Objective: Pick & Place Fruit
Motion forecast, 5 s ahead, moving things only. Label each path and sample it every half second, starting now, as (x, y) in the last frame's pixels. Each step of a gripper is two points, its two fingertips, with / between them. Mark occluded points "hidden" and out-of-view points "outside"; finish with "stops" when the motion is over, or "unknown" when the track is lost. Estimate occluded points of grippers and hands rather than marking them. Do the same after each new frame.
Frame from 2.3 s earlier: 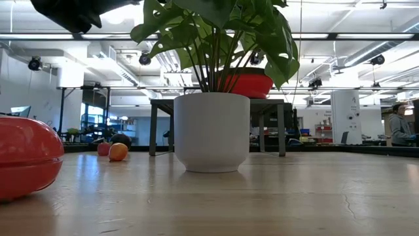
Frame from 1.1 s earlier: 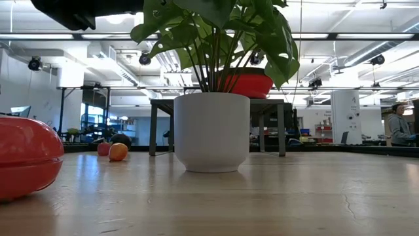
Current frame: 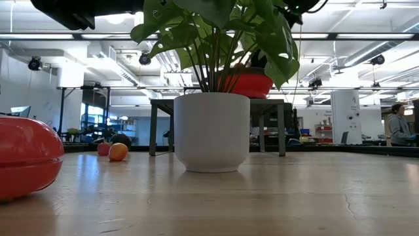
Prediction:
robot's left gripper: outside outside outside outside outside (146, 31)/(143, 25) (131, 75)/(137, 73) (117, 112)/(135, 110) (111, 131)/(130, 132) (113, 139)/(131, 143) (115, 141)/(128, 143)
robot's right gripper: (249, 79)/(249, 79) (251, 84)/(251, 84) (250, 75)/(253, 77) (255, 38)/(258, 41) (280, 31)/(281, 34) (291, 39)/(292, 41) (293, 46)/(295, 50) (294, 49)/(296, 53) stops

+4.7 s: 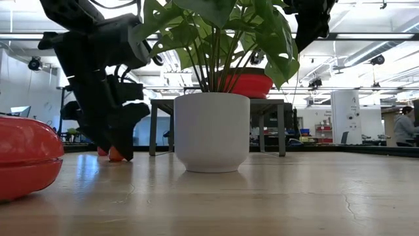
orange peach: (118, 152) (118, 152) (120, 134) (122, 108) hidden hidden hidden hidden hidden hidden hidden
robot's left gripper: (114, 140)/(130, 143) (115, 141)/(127, 144) (113, 139)/(121, 141) (138, 67)/(145, 65) outside outside outside outside outside outside outside
robot's right gripper: (295, 51)/(296, 53) (295, 51)/(296, 53) (295, 50)/(297, 53) (288, 50)/(290, 53) (255, 27)/(255, 32) outside/(232, 1) outside outside outside outside outside

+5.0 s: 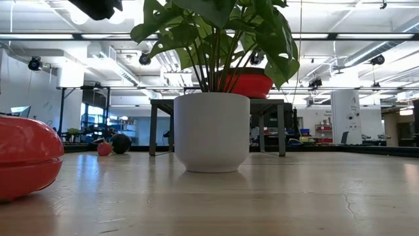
robot's left gripper: outside outside outside outside outside outside outside outside outside outside (141, 3)/outside
robot's right gripper: outside (249, 2)/(249, 2) (252, 26)/(252, 26) (251, 63)/(251, 63) (249, 73)/(249, 73) (252, 81)/(252, 81) (250, 79)/(251, 80) (243, 67)/(247, 69) (231, 26)/(234, 31) (255, 18)/(256, 19) (269, 4)/(269, 4)

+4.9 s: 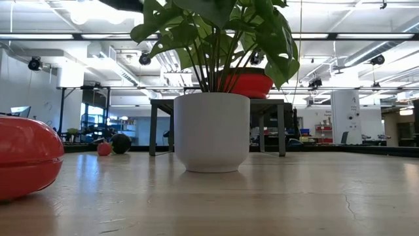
red strawberry: (104, 149) (104, 149) (104, 149) (104, 149) (104, 149) (104, 149) (106, 142) (111, 110) (116, 78) hidden hidden
robot's left gripper: outside (113, 36)/(120, 34) (94, 79)/(112, 82) (96, 113)/(115, 113) (95, 130)/(116, 130) (97, 140)/(117, 141) (101, 140)/(113, 141) (102, 131)/(112, 132) (119, 83)/(124, 77) (144, 22)/(141, 9) outside
robot's right gripper: (268, 6)/(268, 6) (280, 14)/(280, 14) (290, 12)/(290, 12) (292, 12)/(292, 12) (289, 13)/(289, 13) (289, 13)/(289, 13) (289, 13)/(289, 13) (289, 13)/(289, 13) (285, 8)/(285, 8) outside outside

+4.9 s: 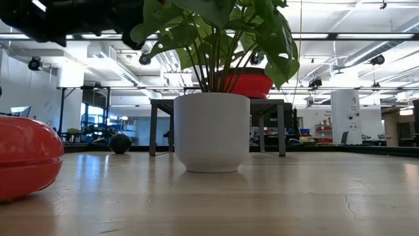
robot's left gripper: outside outside outside outside outside outside (214, 12)/(219, 3) (200, 13)/(203, 1) (199, 14)/(203, 2) (199, 14)/(203, 2) (185, 15)/(185, 4)
robot's right gripper: outside outside outside outside outside outside (230, 2)/(230, 2) (249, 51)/(249, 51) (247, 74)/(247, 74) (246, 72)/(248, 73) (248, 44)/(251, 47)

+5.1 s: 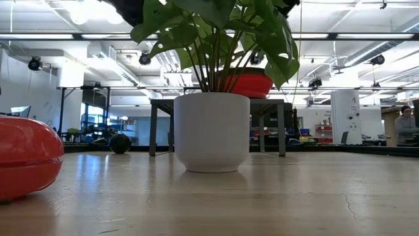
robot's left gripper: (177, 10)/outside (118, 10)/outside (32, 47)/(16, 39) outside outside outside outside outside outside outside outside
robot's right gripper: (250, 38)/(253, 42) (268, 25)/(271, 28) (269, 28)/(273, 32) (269, 30)/(273, 33) stops

